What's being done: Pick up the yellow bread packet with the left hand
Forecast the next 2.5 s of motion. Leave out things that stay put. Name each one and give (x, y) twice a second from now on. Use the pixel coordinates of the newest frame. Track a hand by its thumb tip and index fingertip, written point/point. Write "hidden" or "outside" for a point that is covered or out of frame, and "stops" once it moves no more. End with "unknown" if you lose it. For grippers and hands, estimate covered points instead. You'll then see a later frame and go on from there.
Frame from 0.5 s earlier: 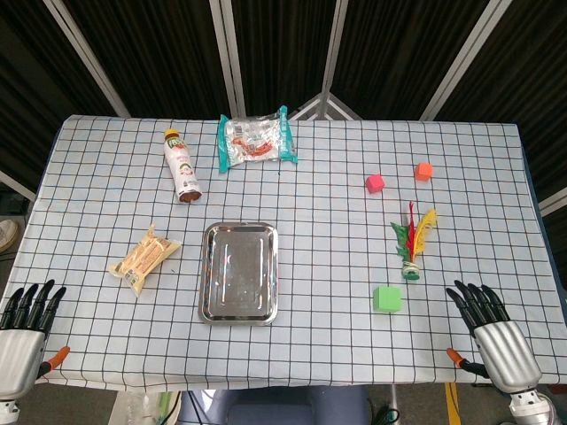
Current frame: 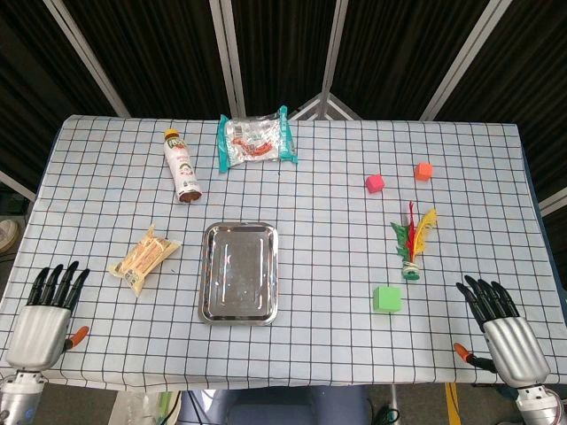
yellow bread packet: (144, 259) (144, 259) (144, 259) (149, 261) (149, 265) (203, 248)
left hand: (87, 328)/(89, 270) (131, 297)/(144, 243) (131, 287)/(141, 236) (134, 278)/(143, 248) (132, 284)/(136, 254) (181, 267)/(189, 236)
right hand: (455, 344)/(457, 283) (460, 332)/(466, 271) stops

